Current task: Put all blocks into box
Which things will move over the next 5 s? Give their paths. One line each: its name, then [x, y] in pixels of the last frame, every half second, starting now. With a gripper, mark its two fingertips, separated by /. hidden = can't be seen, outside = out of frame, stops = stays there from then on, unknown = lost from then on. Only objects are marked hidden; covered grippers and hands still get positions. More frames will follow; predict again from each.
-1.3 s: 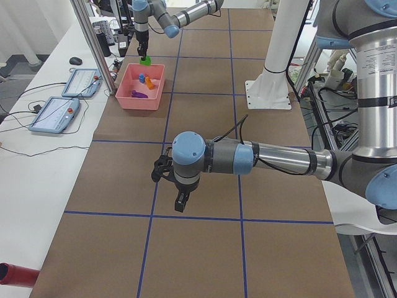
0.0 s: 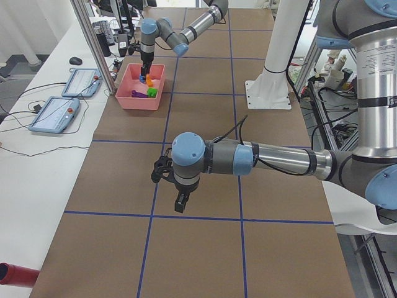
robot's left gripper: [182, 207]/[190, 185] [182, 208]/[191, 186] [187, 214]/[194, 192] [187, 215]/[193, 192] [187, 217]/[193, 194] [188, 217]/[194, 194] [189, 216]/[195, 193] [195, 211]/[201, 188] stops
robot's right gripper: [145, 80]/[148, 74] [144, 73]/[148, 65] [146, 51]/[148, 43] [154, 26]/[154, 20] [173, 11]/[171, 5] [194, 8]/[193, 2] [206, 6]/[206, 1] stops

